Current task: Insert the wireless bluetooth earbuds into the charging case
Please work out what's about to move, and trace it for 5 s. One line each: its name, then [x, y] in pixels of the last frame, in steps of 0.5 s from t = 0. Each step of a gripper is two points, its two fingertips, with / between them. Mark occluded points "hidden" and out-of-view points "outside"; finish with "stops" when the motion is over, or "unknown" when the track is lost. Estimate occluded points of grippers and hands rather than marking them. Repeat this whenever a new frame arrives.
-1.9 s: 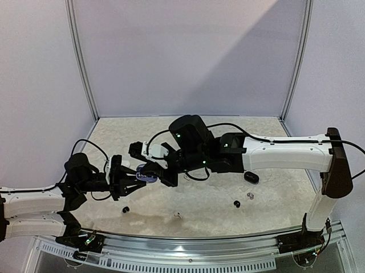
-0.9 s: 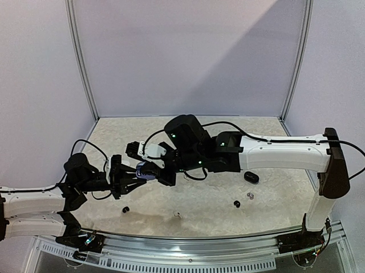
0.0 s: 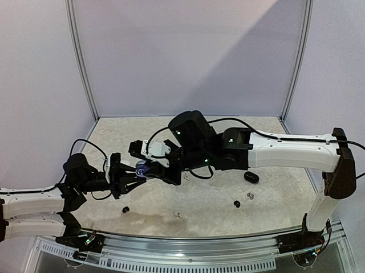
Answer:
blue charging case: [146, 169] [147, 169] [147, 168] [145, 167] [145, 167] [147, 172] [148, 177] [150, 179] stops
silvery blue earbud: [141, 172] [141, 171] [141, 171] [140, 170] [140, 169] [142, 174] [143, 178] [144, 181] stops
silvery blue earbud: [250, 196] [250, 196] [250, 196] [250, 196] [250, 196] [221, 180] [191, 166] [165, 178] [157, 183] stops
robot's left gripper: [145, 173]/[145, 179] [144, 172]/[145, 179] [144, 171]/[145, 178] [144, 171]/[145, 178] [144, 171]/[145, 178] [144, 171]/[145, 178] [147, 179]/[147, 186] [149, 181]/[148, 189] stops
robot's right gripper: [145, 175]/[146, 165] [185, 127]/[190, 121] [250, 179]/[258, 175] [249, 193]/[254, 190] [249, 194]/[251, 193] [250, 193]/[251, 192] [192, 164]/[192, 164] [156, 177]/[156, 176] [158, 181]/[158, 181] stops

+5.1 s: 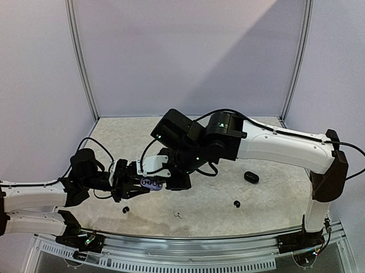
blue charging case: [151, 181] [151, 180] [151, 178] [152, 178] [151, 180] [151, 179] [151, 180] [152, 178] [153, 176] [176, 152] [181, 156]
robot's left gripper: [150, 182]/[149, 190] [150, 182]/[149, 189] [150, 178]/[149, 186] [150, 179]/[149, 187] [150, 178]/[150, 186] [150, 178]/[150, 185] [149, 178]/[149, 186] [149, 178]/[149, 186] [150, 178]/[150, 186] [147, 164]/[151, 190] [144, 162]/[149, 187]
robot's right gripper: [158, 181]/[158, 181] [158, 182]/[157, 179] [159, 185]/[158, 172] [151, 147]/[153, 137] [151, 175]/[152, 169] [155, 181]/[157, 160] [154, 183]/[155, 175] [155, 183]/[155, 174] [156, 184]/[156, 176] [186, 151]/[190, 147] [184, 158]/[188, 156]

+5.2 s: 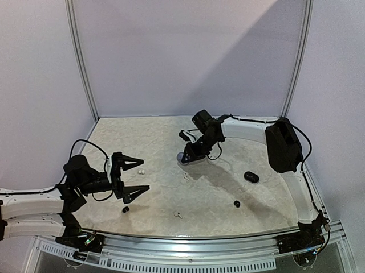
pink charging case: hidden hidden hidden [114, 183] [114, 183] [114, 183] [115, 183] [117, 179] [139, 157] [153, 153] [154, 156]
robot's left gripper: [143, 162]/[149, 187] [142, 160]/[149, 185] [142, 154]/[150, 176] [130, 160]/[135, 183] [108, 175]/[106, 194] [114, 175]/[114, 189] [114, 180]/[113, 191] [116, 181]/[116, 189] [136, 148]/[135, 160] [154, 145]/[153, 159] [153, 147]/[153, 161]
robot's right gripper: [183, 162]/[187, 161] [185, 161]/[192, 160] [184, 150]/[196, 146] [196, 127]/[213, 119] [195, 131]/[212, 122] [195, 142]/[211, 131] [194, 140]/[210, 129] [194, 140]/[210, 129] [192, 133]/[206, 129] [158, 151]/[168, 148] [151, 155]/[157, 153]

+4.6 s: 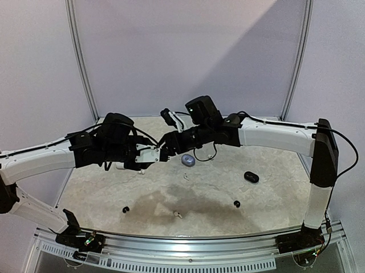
pink charging case: [155, 155] [153, 156] [156, 150] [155, 147] [145, 152] [143, 155] [143, 156] [142, 156] [143, 159] [144, 162] [145, 166]
robot's left gripper: [154, 146]/[153, 161] [152, 147]/[152, 161] [131, 140]/[141, 165] [140, 157]/[141, 174] [141, 153]/[143, 171] [140, 155]/[141, 164] [140, 156]/[141, 163] [140, 157]/[141, 162] [141, 159]/[142, 164] [142, 163]/[143, 169] [144, 168]/[144, 174]
robot's right gripper: [154, 152]/[162, 150] [152, 156]/[155, 155] [162, 160]/[165, 158] [156, 149]/[157, 143] [146, 157]/[146, 152] [145, 160]/[145, 154] [144, 160]/[144, 155] [143, 160]/[142, 154] [139, 161]/[141, 144] [139, 164]/[141, 148] [140, 160]/[143, 146]

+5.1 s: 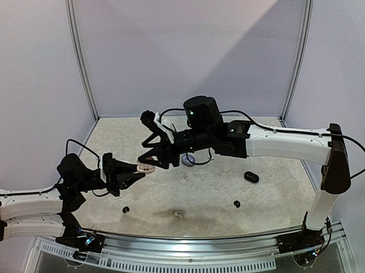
pink charging case: [146, 166] [145, 164] [147, 163] [146, 161] [146, 160] [146, 160] [146, 160] [145, 159] [139, 150] [135, 143] [134, 140]
pale pink earbud: [186, 177] [186, 177] [186, 177] [186, 177] [186, 177] [186, 177] [186, 177] [186, 177] hidden [145, 124] [136, 136]
robot's left gripper: [144, 168]/[144, 174] [143, 166]/[144, 171] [144, 166]/[145, 170] [144, 164]/[145, 169] [144, 164]/[145, 169] [144, 164]/[145, 168] [144, 164]/[145, 169] [143, 164]/[145, 168] [137, 152]/[139, 156] [133, 145]/[135, 149] [133, 143]/[135, 147]
robot's right gripper: [140, 159]/[144, 145] [139, 156]/[143, 141] [150, 126]/[159, 117] [178, 146]/[189, 142] [177, 169]/[185, 165] [180, 175]/[186, 172] [183, 177]/[186, 175] [184, 177]/[186, 175] [173, 142]/[175, 141] [140, 121]/[141, 119] [134, 131]/[135, 128]

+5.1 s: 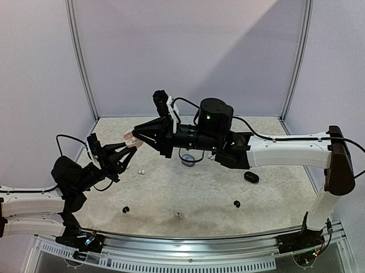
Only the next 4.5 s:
pink charging case: [133, 139] [133, 139] [133, 138] [132, 137] [132, 136] [131, 136] [125, 132] stops
pale pink earbud: [135, 138] [134, 138] [133, 138] [133, 137] [134, 136] [134, 134] [128, 130] stops
robot's left gripper: [133, 143]/[135, 147] [133, 143]/[135, 147] [132, 142]/[134, 146] [132, 141]/[134, 146] [132, 141]/[134, 145] [130, 140]/[132, 143] [124, 137]/[127, 140] stops
robot's right gripper: [133, 133]/[135, 131] [133, 134]/[134, 132] [132, 134]/[134, 132] [133, 134]/[137, 129] [134, 132]/[142, 122] [162, 136]/[176, 129] [166, 208]/[175, 199] [168, 217]/[175, 210] [174, 216]/[179, 211] [176, 215]/[179, 212]

